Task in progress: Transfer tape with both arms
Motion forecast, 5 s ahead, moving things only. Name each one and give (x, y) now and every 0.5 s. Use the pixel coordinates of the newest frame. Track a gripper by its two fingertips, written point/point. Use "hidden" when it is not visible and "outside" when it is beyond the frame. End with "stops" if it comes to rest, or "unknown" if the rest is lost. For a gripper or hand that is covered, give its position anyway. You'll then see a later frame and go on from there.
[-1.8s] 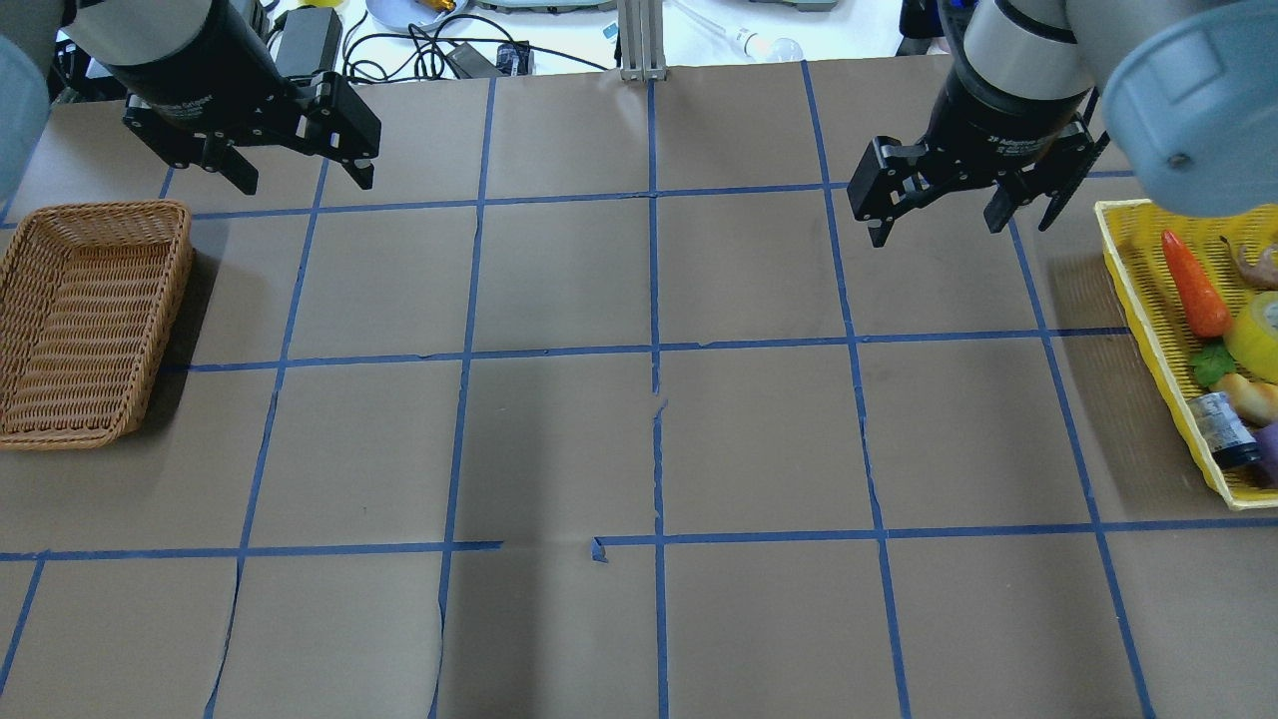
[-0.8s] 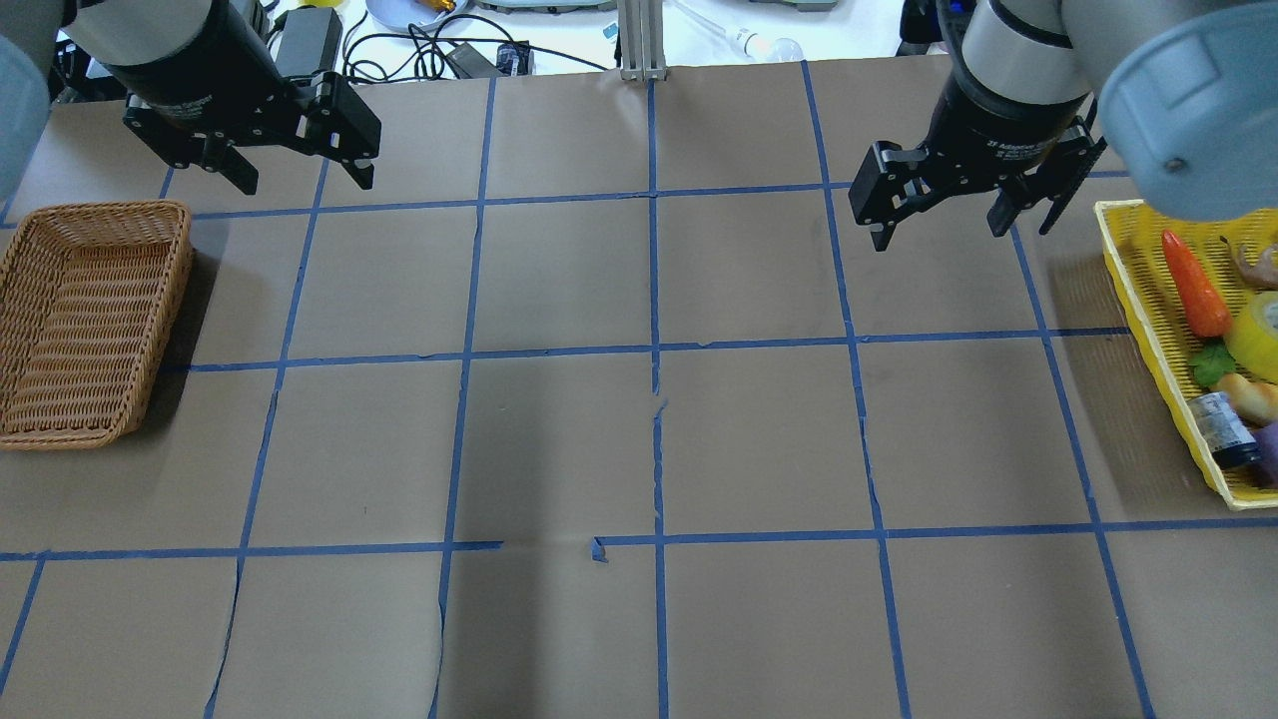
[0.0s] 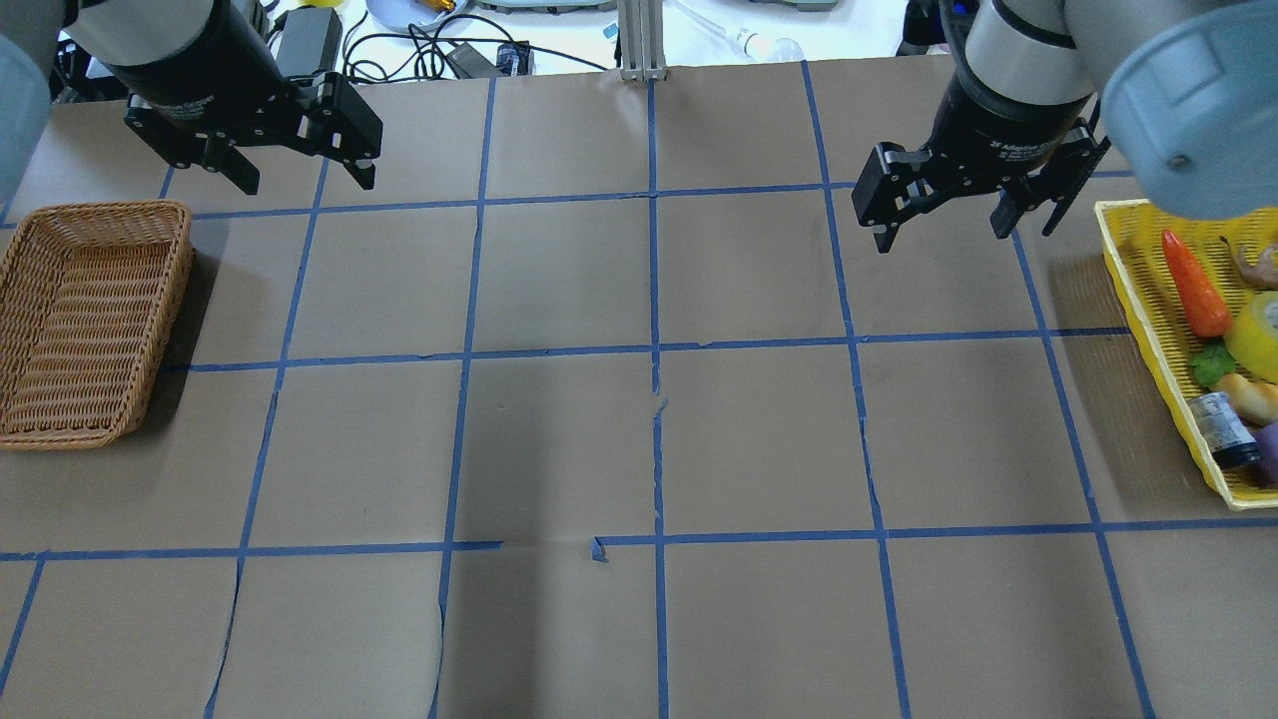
robot's right gripper: (884, 243)/(992, 231) (886, 244)/(994, 232) (889, 237)/(997, 226) (911, 233)/(1020, 224) (911, 231)/(1020, 223) (1005, 198)/(1115, 187) (1187, 224)/outside (1255, 270)/outside (1265, 335)/outside (1244, 368)/outside (1273, 366)/outside

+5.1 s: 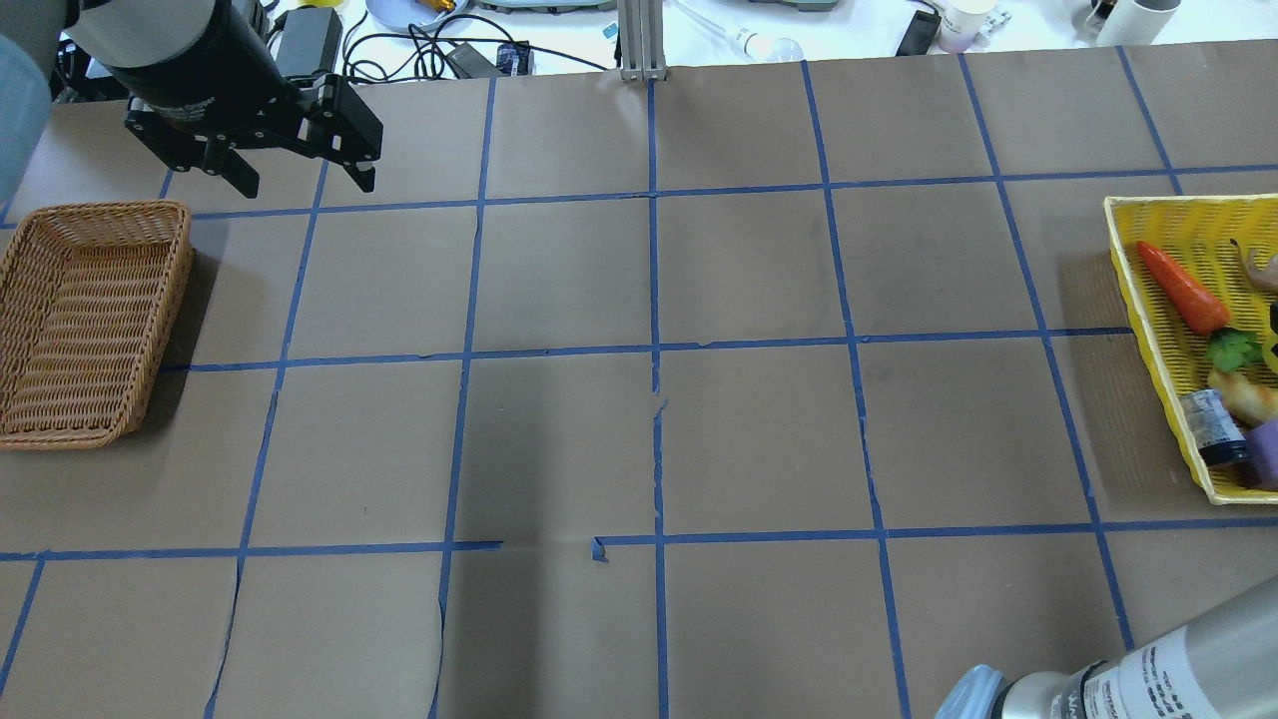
yellow tape roll: (1276, 340) hidden (1075, 238) (871, 278) (686, 315) (661, 328) (649, 336) stops
robot's left gripper: (261, 190)/(367, 182) (261, 190)/(367, 182) (260, 189)/(366, 181) (259, 188)/(365, 181) (258, 188)/(364, 181) (257, 189)/(364, 182) (259, 187)/(365, 181) (284, 194)/(384, 186) (383, 209)/(469, 198) (545, 281)/(619, 273) (583, 338)/(649, 332)
robot's right gripper: outside (1276, 281)/outside (1016, 224)/(1036, 225) (744, 253)/(761, 258) (647, 291)/(662, 298) (624, 304)/(638, 311) (611, 309)/(628, 318) (641, 257)/(703, 277) (792, 201)/(882, 208) (899, 220)/(1003, 228) (885, 235)/(989, 239)

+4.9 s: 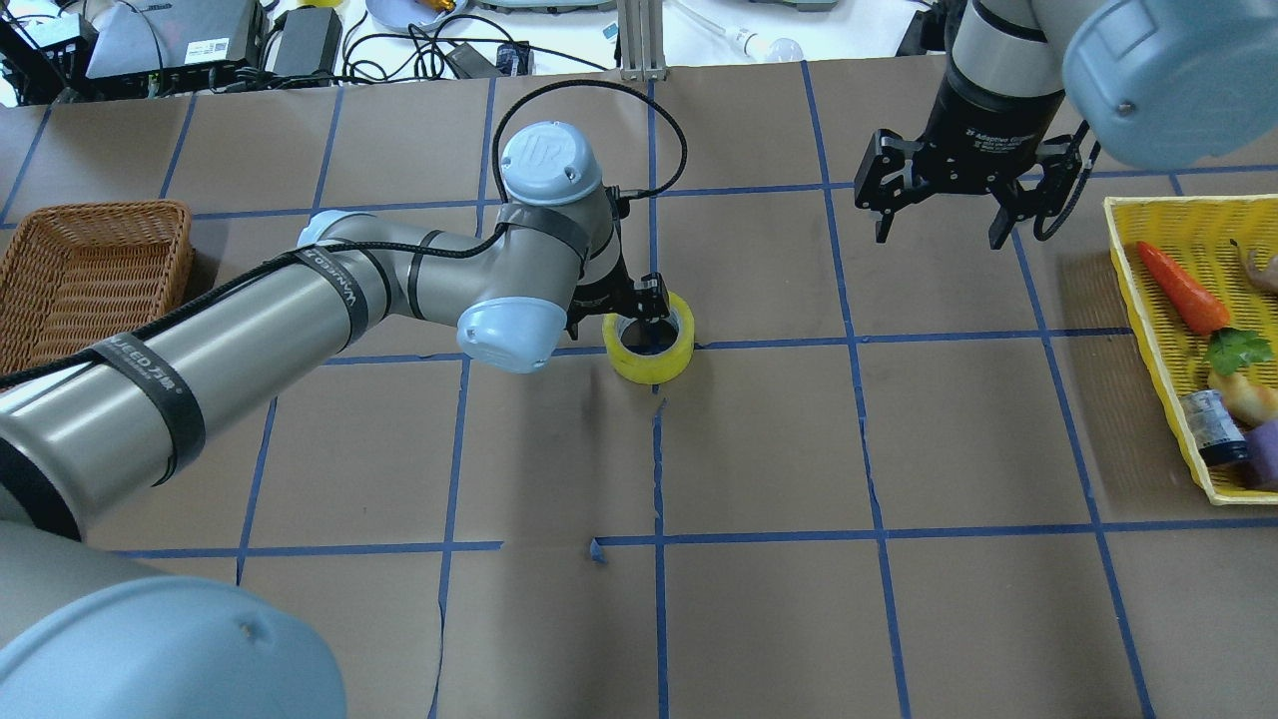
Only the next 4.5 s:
yellow tape roll: (649, 336) (649, 336) (608, 312) (450, 237) (305, 232) (181, 269) (81, 302) (102, 314) stops
robot's left gripper: (579, 330)/(647, 323) (595, 345)/(642, 341) (574, 326)/(590, 325) (413, 235)/(431, 233) (203, 223)/(221, 223) (53, 262)/(68, 264) (45, 296)/(59, 298) (48, 285)/(88, 289) (123, 206)/(197, 203) (300, 209)/(395, 193)
robot's right gripper: (885, 235)/(990, 241) (876, 188)/(981, 194) (877, 189)/(982, 191) (887, 205)/(994, 201) (895, 223)/(1004, 216) (909, 224)/(1018, 211) (901, 227)/(1009, 215) (892, 219)/(999, 208) stops

